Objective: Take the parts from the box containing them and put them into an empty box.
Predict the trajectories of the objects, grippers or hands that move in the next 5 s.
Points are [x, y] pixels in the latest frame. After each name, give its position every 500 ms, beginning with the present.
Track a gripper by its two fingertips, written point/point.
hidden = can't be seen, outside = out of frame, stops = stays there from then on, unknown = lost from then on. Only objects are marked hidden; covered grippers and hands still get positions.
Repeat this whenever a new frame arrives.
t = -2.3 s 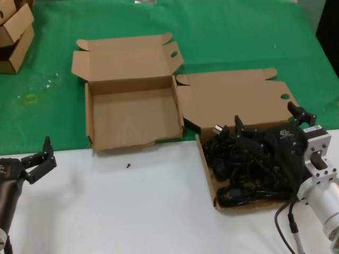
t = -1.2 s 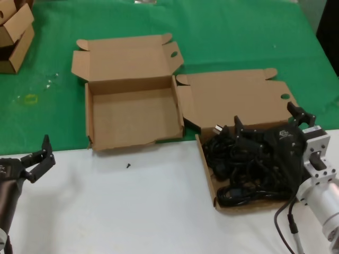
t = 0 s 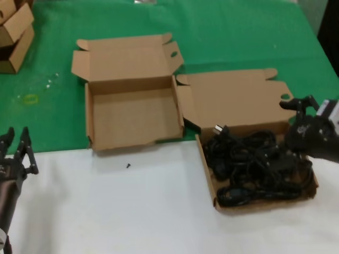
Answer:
black bundled power cord: [258, 159] [258, 159] [258, 159] [258, 159] [258, 157] [258, 156] [258, 155] [252, 124] [228, 102] [177, 93] [145, 92]
robot's left gripper: [11, 133]/[29, 132] [18, 131]/[23, 131] stops
robot's right gripper: [255, 150]/[282, 105] [292, 176]/[294, 121] [290, 178]/[284, 124] [282, 179]/[276, 129] [278, 173]/[274, 133] [274, 164]/[272, 140] [273, 157]/[272, 149] [272, 129]/[271, 123] [243, 98]/[243, 91] [186, 88]/[186, 82] [153, 88]/[153, 83]

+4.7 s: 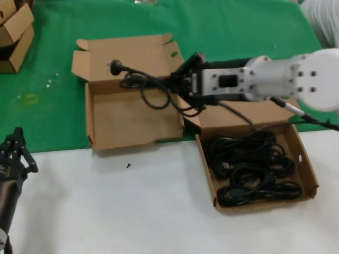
black bundled power cord: [157, 89] [137, 94] [136, 98] [136, 103] stops
robot's left gripper: [18, 131]/[22, 131] [18, 131]/[22, 131] [18, 131]/[22, 131] [18, 131]/[22, 131] [18, 131]/[22, 131] [18, 131]/[22, 131] [18, 131]/[23, 131] [13, 132]/[27, 131] [3, 135]/[36, 133] outside/[44, 135] outside/[48, 138]
robot's right gripper: [169, 87]/[168, 81] [146, 90]/[146, 85] [143, 95]/[143, 90] [148, 98]/[148, 90] [154, 95]/[154, 77] [171, 97]/[176, 63] [178, 105]/[187, 58] [171, 109]/[190, 60] [172, 109]/[202, 65] [185, 108]/[225, 73] [208, 111]/[255, 86]

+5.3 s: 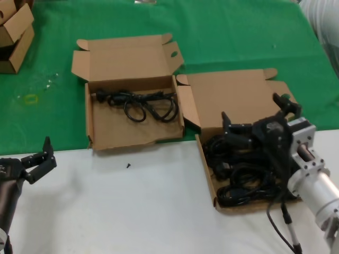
robot's right gripper: [226, 115]/[275, 98] [239, 119]/[290, 107] stops

